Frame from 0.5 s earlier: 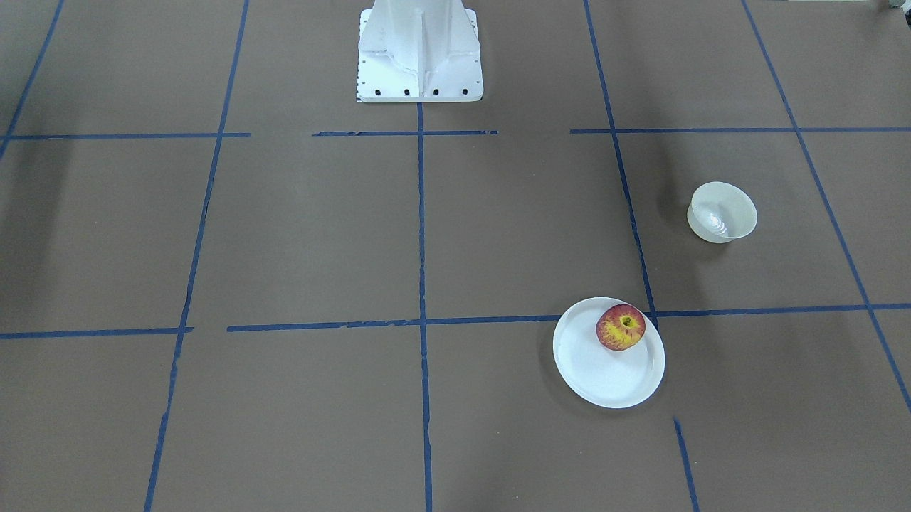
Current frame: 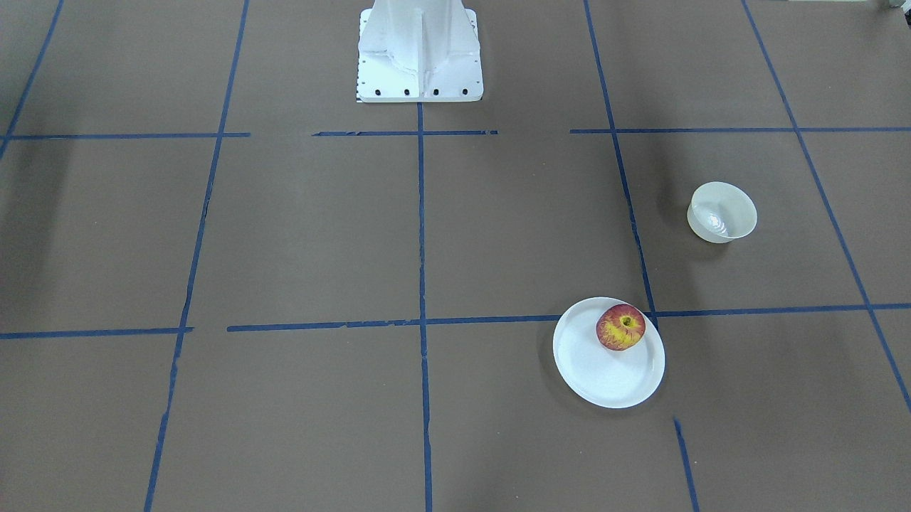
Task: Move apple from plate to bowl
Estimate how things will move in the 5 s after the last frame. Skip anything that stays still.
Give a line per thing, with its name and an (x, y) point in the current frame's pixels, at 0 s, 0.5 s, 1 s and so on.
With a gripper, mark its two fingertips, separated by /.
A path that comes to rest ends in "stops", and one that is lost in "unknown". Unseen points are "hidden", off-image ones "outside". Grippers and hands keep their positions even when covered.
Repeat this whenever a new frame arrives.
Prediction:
red-yellow apple: (621, 327) (621, 327) (621, 327) (621, 327) (621, 327) (626, 328) (641, 331) (655, 335) (709, 284) (753, 227) (766, 197)
robot's left gripper: outside outside (826, 255)/(764, 250) (701, 298)/(643, 297) (673, 337)/(618, 338) (654, 332)/(602, 332) (644, 329)/(594, 328) (649, 332)/(609, 331) (729, 302)/(685, 299) (786, 209)/(742, 207) (778, 200)/(738, 201)

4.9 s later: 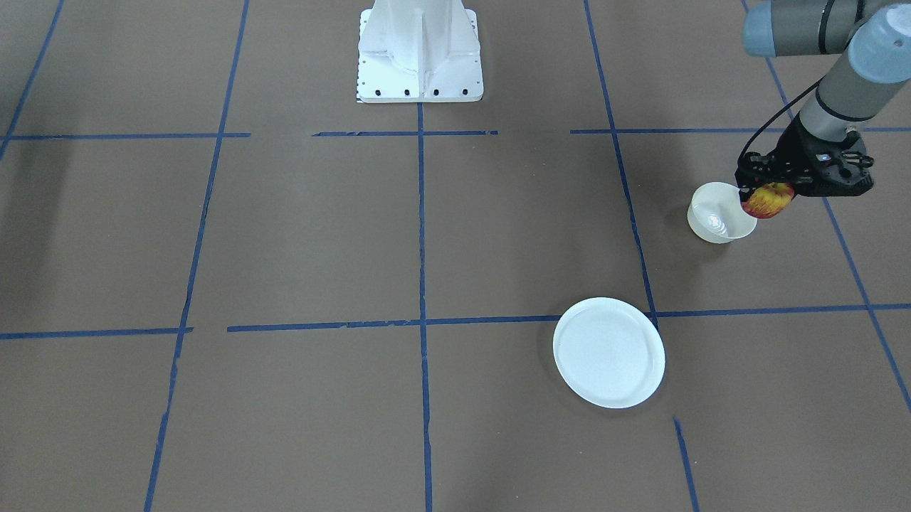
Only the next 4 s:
red-yellow apple: (769, 196) (756, 200) (743, 204) (730, 208) stops
robot's left gripper: (786, 199)/(745, 199) (750, 203)/(713, 202) (750, 206)/(707, 206) (750, 202)/(701, 200) (830, 205)/(770, 200) outside/(897, 193) outside stops

